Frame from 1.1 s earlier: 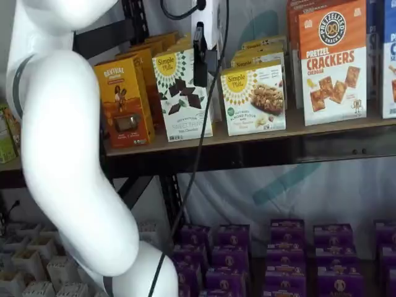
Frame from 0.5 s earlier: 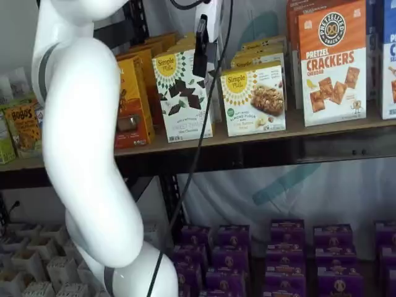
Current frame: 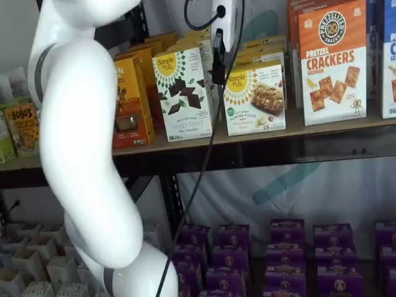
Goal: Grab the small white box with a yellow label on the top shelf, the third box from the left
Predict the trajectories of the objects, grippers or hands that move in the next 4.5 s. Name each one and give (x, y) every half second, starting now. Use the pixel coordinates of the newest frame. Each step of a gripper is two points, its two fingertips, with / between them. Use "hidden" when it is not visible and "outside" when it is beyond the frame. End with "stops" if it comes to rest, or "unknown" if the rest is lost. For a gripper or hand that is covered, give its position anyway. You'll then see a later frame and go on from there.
small white and yellow box: (254, 98) (254, 98) (254, 98) (254, 98) (254, 98) (254, 98) (252, 98) (251, 99) (245, 100) (234, 108)
gripper: (218, 82)/(225, 63) (228, 90)/(235, 71) (232, 94)/(238, 79) (233, 93)/(239, 80) (234, 93)/(238, 83) (234, 92)/(237, 84) (233, 91)/(236, 84) (231, 91)/(233, 85) (226, 91)/(228, 85) (215, 97)/(218, 92)

